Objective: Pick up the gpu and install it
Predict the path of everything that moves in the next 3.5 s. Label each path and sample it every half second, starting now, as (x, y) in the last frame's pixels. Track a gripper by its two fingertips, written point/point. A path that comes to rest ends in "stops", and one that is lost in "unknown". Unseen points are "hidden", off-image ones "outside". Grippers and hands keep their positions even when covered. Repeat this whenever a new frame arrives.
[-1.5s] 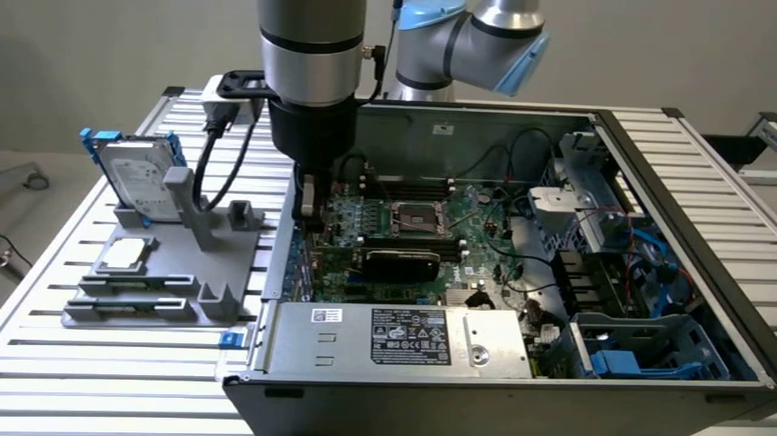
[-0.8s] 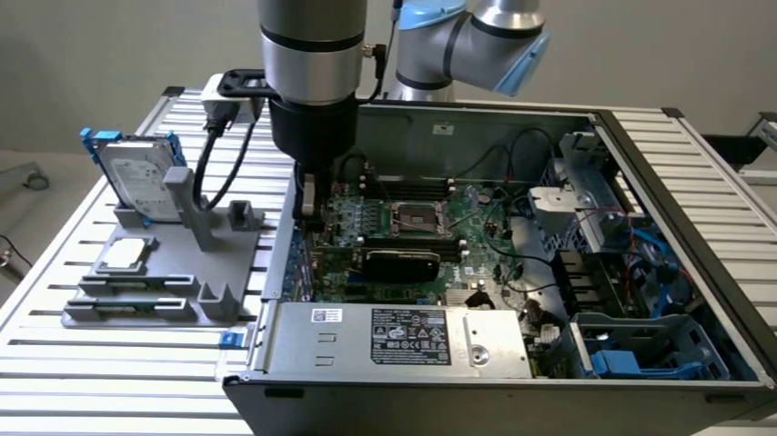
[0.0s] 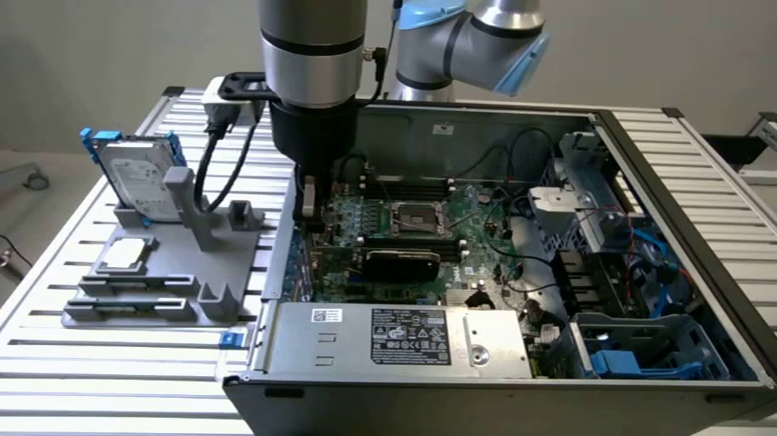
gripper: (317, 228)/(317, 229) (317, 229)/(317, 229) (317, 229)/(317, 229) (319, 227)/(319, 227) (325, 227)/(325, 228) (341, 228)/(341, 229) (360, 229)/(360, 230) (380, 229)/(380, 230)

